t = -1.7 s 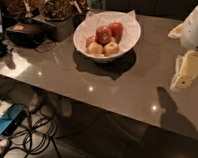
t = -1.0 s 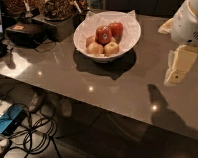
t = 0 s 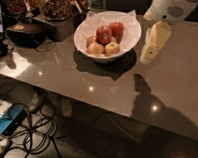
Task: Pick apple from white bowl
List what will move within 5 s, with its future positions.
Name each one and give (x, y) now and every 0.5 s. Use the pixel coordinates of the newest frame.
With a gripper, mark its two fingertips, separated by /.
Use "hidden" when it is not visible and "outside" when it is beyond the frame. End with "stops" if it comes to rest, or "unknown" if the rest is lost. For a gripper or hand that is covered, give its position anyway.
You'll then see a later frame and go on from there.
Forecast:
yellow robot gripper: (144, 61)/(145, 18) (137, 57)/(141, 14) (130, 50)/(136, 10) (123, 42)/(130, 6) (115, 34)/(123, 2) (109, 33)/(117, 3) (103, 32)/(112, 3) (98, 32)/(107, 5) (97, 32)/(106, 8) (96, 34)/(106, 11) (96, 35)/(105, 15)

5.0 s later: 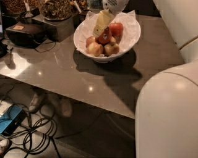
red apple with stickers: (104, 35) (104, 35) (104, 35) (104, 35) (103, 35) (103, 35) (103, 34) (102, 34) (102, 34) (99, 33) (96, 32)
plain red apple: (116, 29) (116, 29) (116, 29) (116, 29) (114, 29) (112, 30) (114, 30) (118, 31) (121, 36) (121, 39) (121, 39)
yellow robot gripper: (96, 35)/(105, 15) (95, 37)/(105, 18) (97, 39)/(106, 20) (98, 41)/(107, 23) (99, 44)/(108, 27) (100, 47)/(108, 30) (100, 46)/(106, 33) (101, 45)/(104, 36) (101, 45)/(104, 37) (100, 44)/(103, 37) (101, 38)/(103, 34)

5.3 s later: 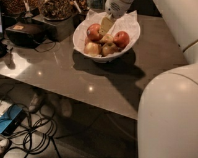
red apple with stickers: (95, 32) (94, 32) (96, 33) (99, 34) (100, 34) (102, 35) stops
yellow robot gripper: (102, 35)/(104, 31) (104, 32)/(105, 31) (102, 35)/(106, 29) (99, 38)/(106, 26) (98, 39)/(107, 26) (97, 40)/(108, 25) (96, 40)/(108, 25) (96, 40)/(108, 26) (96, 41)/(108, 27) stops

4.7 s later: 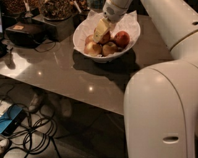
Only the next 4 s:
red apple with stickers: (102, 35) (102, 35) (102, 35) (102, 35) (100, 33) (97, 30) (94, 27) (94, 25) (101, 29)
yellow robot gripper: (96, 42)/(108, 27) (96, 42)/(107, 28) (96, 42)/(106, 29) (96, 42)/(105, 30) (95, 40)/(103, 29) (92, 38)/(99, 26) (90, 36)/(96, 23) (90, 35)/(96, 20) (97, 39)/(102, 24)

